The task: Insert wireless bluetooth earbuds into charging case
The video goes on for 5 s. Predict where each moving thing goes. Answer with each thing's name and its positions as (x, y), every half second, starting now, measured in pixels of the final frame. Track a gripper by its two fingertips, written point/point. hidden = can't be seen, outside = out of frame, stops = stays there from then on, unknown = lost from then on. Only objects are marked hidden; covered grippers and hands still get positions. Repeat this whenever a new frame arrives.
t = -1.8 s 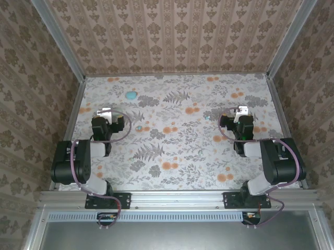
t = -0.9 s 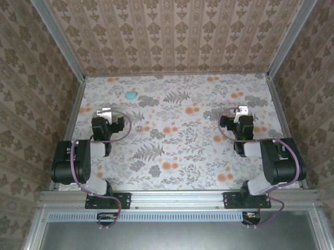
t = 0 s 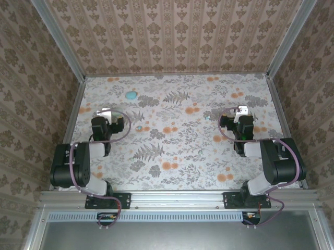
robot's left gripper: (101, 118)/(119, 117) (101, 94)/(117, 88) (126, 95)/(137, 88) (129, 94)/(138, 86) (128, 99)/(136, 89) (130, 98)/(135, 91) (129, 98)/(134, 90) (129, 100)/(134, 93) (129, 108)/(134, 101) (126, 99)/(133, 92) (127, 103)/(133, 96)
robot's right gripper: (226, 112)/(244, 112) (227, 100)/(246, 101) (222, 105)/(240, 108) (220, 105)/(237, 108) (218, 105)/(235, 108) (217, 105)/(234, 108) (217, 106)/(234, 109) (220, 106)/(237, 108) (221, 108)/(237, 111) (219, 110)/(235, 114) (218, 111)/(234, 115)

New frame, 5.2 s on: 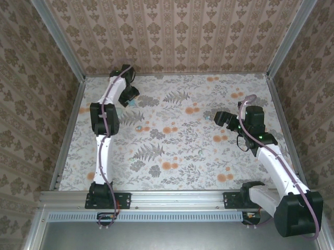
blue earbud charging case: (131, 101) hidden hidden hidden hidden hidden hidden hidden hidden (182, 140) hidden
robot's left gripper: (128, 105)/(134, 98) (130, 105)/(134, 101) (150, 111)/(156, 109) (170, 128)/(175, 128) (176, 125)/(180, 127) (177, 126)/(182, 128) (156, 120)/(169, 122) (129, 128)/(143, 124) (117, 131)/(131, 125) (122, 134)/(135, 129) (139, 139)/(151, 136)
robot's right gripper: (218, 112)/(234, 116) (217, 113)/(232, 118) (202, 116)/(216, 121) (182, 118)/(192, 125) (176, 119)/(184, 124) (178, 122)/(181, 124) (182, 119)/(186, 119) (184, 133)/(187, 130) (178, 141)/(184, 135) (173, 133)/(182, 127) (175, 138)/(186, 135)

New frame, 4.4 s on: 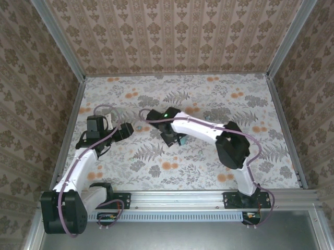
blue earbud charging case: (182, 140) hidden hidden hidden (178, 130) (178, 130) (177, 131) (173, 130) (165, 117) (163, 114) hidden
robot's left gripper: (118, 133)/(131, 127) (138, 139)/(150, 136) (141, 137)/(152, 134) (141, 133)/(153, 132) (137, 128)/(149, 128) (139, 130)/(151, 129) (140, 131)/(151, 131) (139, 132)/(151, 131) (151, 122)/(163, 125) (159, 114)/(168, 117) (161, 115)/(165, 116)
robot's right gripper: (171, 139)/(180, 132) (178, 136)/(188, 133) (176, 143)/(186, 139) (178, 141)/(182, 140) (173, 126)/(184, 123) (171, 127)/(182, 123) (172, 129)/(181, 126) (172, 130)/(178, 130) (162, 109)/(166, 112) (160, 108)/(164, 111) (161, 106)/(169, 113)

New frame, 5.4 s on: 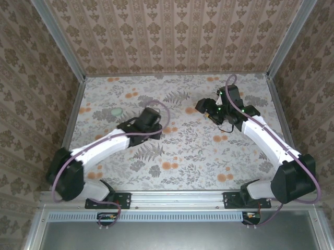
blue earbud charging case: hidden hidden hidden hidden hidden hidden hidden (164, 123) (169, 128) (173, 133) (171, 131)
robot's left gripper: (154, 128)/(159, 128) (158, 139)/(161, 141) (157, 139)/(165, 145) (152, 141)/(164, 144) (157, 146)/(166, 143) (156, 144)/(166, 141) (158, 140)/(165, 139) (163, 127)/(169, 130) (172, 133)/(175, 138) (171, 134)/(175, 140) (169, 131)/(173, 136)
robot's right gripper: (197, 104)/(206, 111) (215, 110)/(225, 117) (220, 112)/(231, 118) (219, 113)/(230, 118) (207, 120)/(219, 124) (201, 123)/(212, 126) (196, 121)/(206, 125) (184, 117)/(193, 120) (172, 125)/(179, 128) (171, 128)/(173, 129) (168, 129)/(172, 131)

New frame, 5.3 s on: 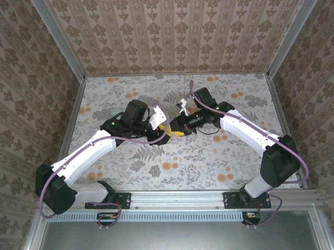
blue earbud charging case: (169, 129) (166, 122) (165, 115) (164, 108) (164, 105) (161, 107) (156, 117) (156, 123) stops
robot's left gripper: (167, 129)/(171, 136) (150, 113)/(159, 122) (158, 109)/(164, 116) (162, 104)/(165, 110) (164, 105)/(166, 109) (159, 105)/(161, 109) (154, 118)/(154, 122) (154, 124)/(154, 129) stops
robot's right gripper: (167, 130)/(169, 131) (165, 113)/(167, 115) (167, 102)/(168, 106) (166, 101)/(167, 105) (165, 102)/(166, 105) (170, 98)/(174, 106) (165, 124)/(171, 113) (159, 130)/(164, 119) (156, 127)/(158, 121) (157, 117)/(161, 112) (159, 110)/(165, 105)

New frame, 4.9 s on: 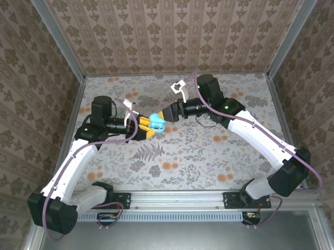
blue earbud charging case: (157, 123) (151, 116) (136, 116) (134, 118) (132, 120) (131, 120) (131, 120) (134, 121) (148, 123) (160, 123) (164, 123)
robot's left gripper: (155, 126)/(155, 131) (149, 120)/(150, 124) (134, 121)/(136, 123) (129, 123)/(132, 126) (129, 125)/(133, 127) (129, 125)/(133, 128) (129, 125)/(132, 128) (129, 125)/(132, 128) (142, 127)/(145, 130) (157, 125)/(160, 129) (163, 125)/(165, 130)
robot's right gripper: (158, 111)/(165, 106) (161, 106)/(169, 103) (155, 109)/(164, 110) (137, 121)/(144, 122) (136, 122)/(143, 123) (136, 123)/(141, 124) (138, 124)/(141, 125) (154, 129)/(156, 129) (173, 125)/(174, 125) (181, 116)/(183, 116) (173, 117)/(175, 117)

